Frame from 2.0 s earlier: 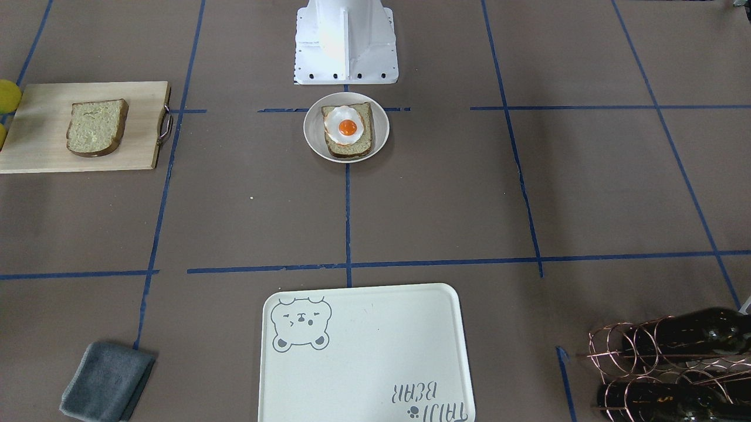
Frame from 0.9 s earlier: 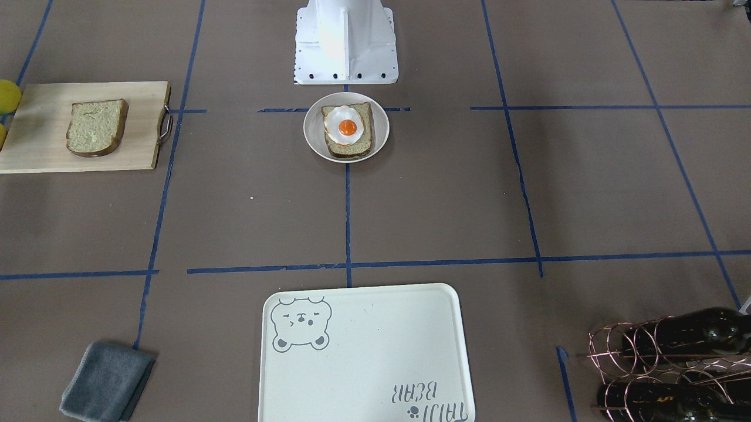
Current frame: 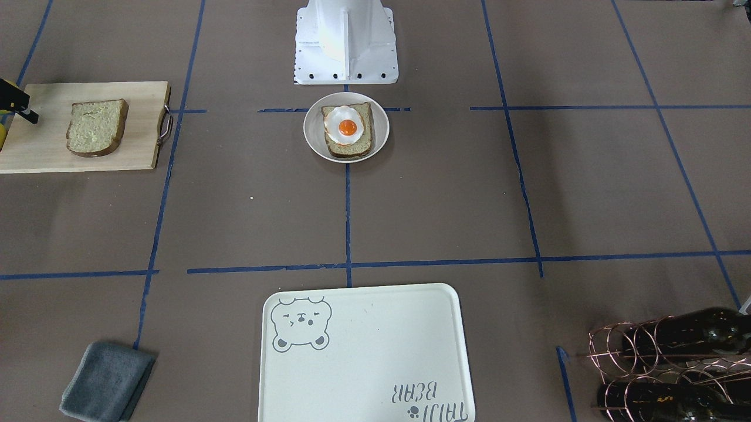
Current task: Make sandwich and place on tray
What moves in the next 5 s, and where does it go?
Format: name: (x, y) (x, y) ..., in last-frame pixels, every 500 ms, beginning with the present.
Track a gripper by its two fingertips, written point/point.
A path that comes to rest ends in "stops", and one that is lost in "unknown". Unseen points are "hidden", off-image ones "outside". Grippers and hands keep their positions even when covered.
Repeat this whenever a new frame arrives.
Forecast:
plain bread slice: (97, 127) (97, 127) (97, 127) (97, 127) (97, 127) (99, 126) (124, 123) (158, 120) (228, 120) (298, 120) (356, 120)
robot's right gripper: (36, 121)/outside (63, 124)/(29, 131) (75, 127)/(49, 132) (78, 127)/(60, 130) (80, 126)/(65, 129) (80, 126)/(77, 127) (87, 118)/(85, 119) (137, 119)/(136, 119) (252, 131)/(251, 132) (338, 117)/(336, 118) (336, 117)/(334, 117)

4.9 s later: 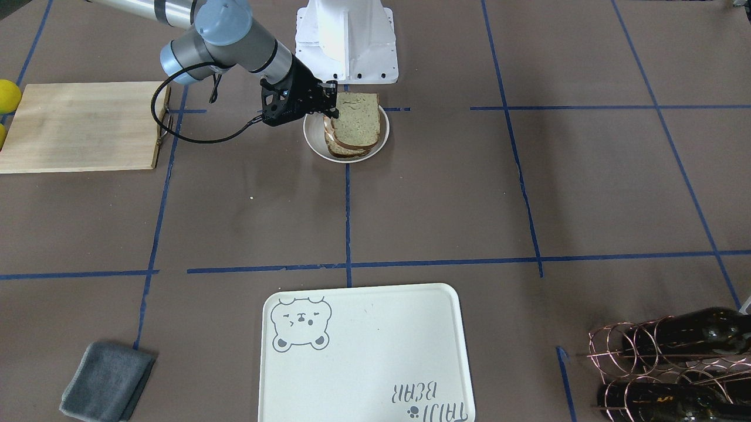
robot's left gripper: outside outside outside outside (727, 159)/(696, 141) (583, 163)/(555, 148) (470, 138)/(439, 125) (425, 127)/(394, 123) (398, 123)/(380, 123) stops
robot's right gripper: (337, 116)/(335, 116) (331, 116)/(329, 116) (331, 111)/(327, 112) (338, 108)/(323, 112) (313, 117)/(281, 125) (254, 148)/(222, 151) (227, 166)/(196, 167) (219, 174)/(188, 174) stops

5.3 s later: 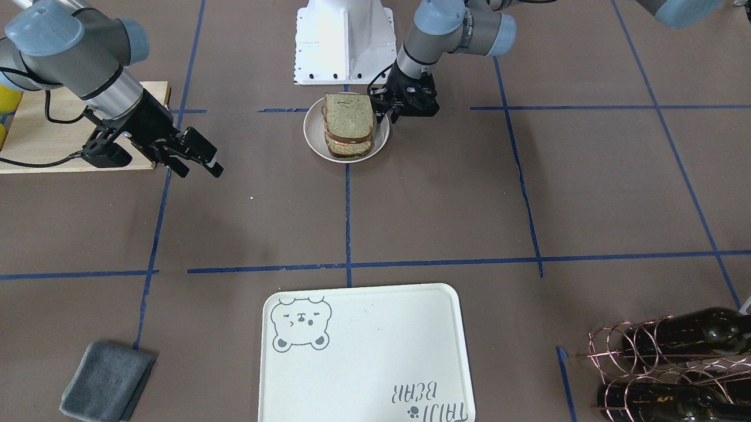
plain bread slice: (349, 117) (348, 117) (346, 116) (337, 118) (329, 126) (330, 182) (332, 259) (336, 288) (340, 313) (344, 337) (345, 333)
round white plate: (346, 127) (346, 127) (345, 127) (337, 129) (329, 137) (330, 194) (333, 272) (338, 301) (343, 325) (349, 349) (349, 343)
bread slice with fried egg: (349, 129) (348, 129) (346, 129) (338, 132) (332, 141) (333, 196) (337, 273) (341, 300) (345, 324) (350, 346) (350, 341)
robot's left gripper: (391, 122)/(377, 122) (388, 124)/(376, 123) (382, 125)/(380, 125) (374, 119)/(371, 119) (362, 120)/(361, 121) (367, 156)/(365, 157) (363, 235)/(362, 236) (373, 300)/(372, 302) (373, 311)/(372, 313) (368, 304)/(367, 305) (371, 300)/(369, 304)
robot's right gripper: (220, 175)/(189, 175) (220, 174)/(188, 175) (219, 174)/(188, 175) (219, 174)/(188, 174) (216, 172)/(185, 172) (206, 165)/(176, 165) stops

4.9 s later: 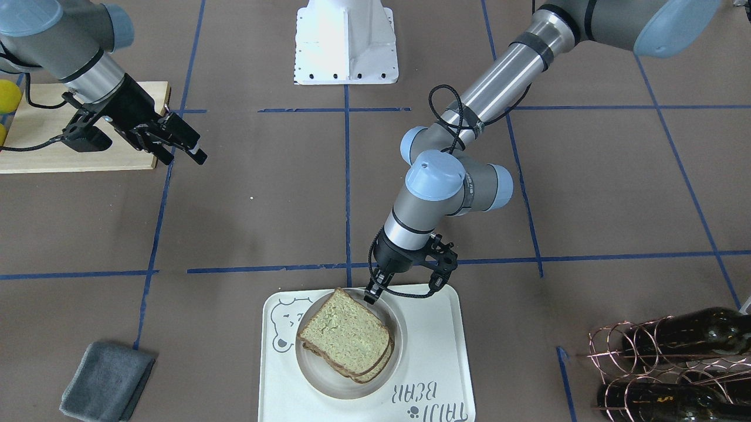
robot's left gripper: (370, 300)/(368, 303) (394, 288)/(385, 302) (440, 246)/(431, 256) (516, 193)/(502, 194) (659, 184)/(640, 179) outside outside outside outside outside outside
robot's right gripper: (204, 162)/(173, 162) (204, 161)/(173, 161) (196, 162)/(166, 162) (120, 173)/(88, 173) (2, 172)/outside outside outside outside outside outside outside

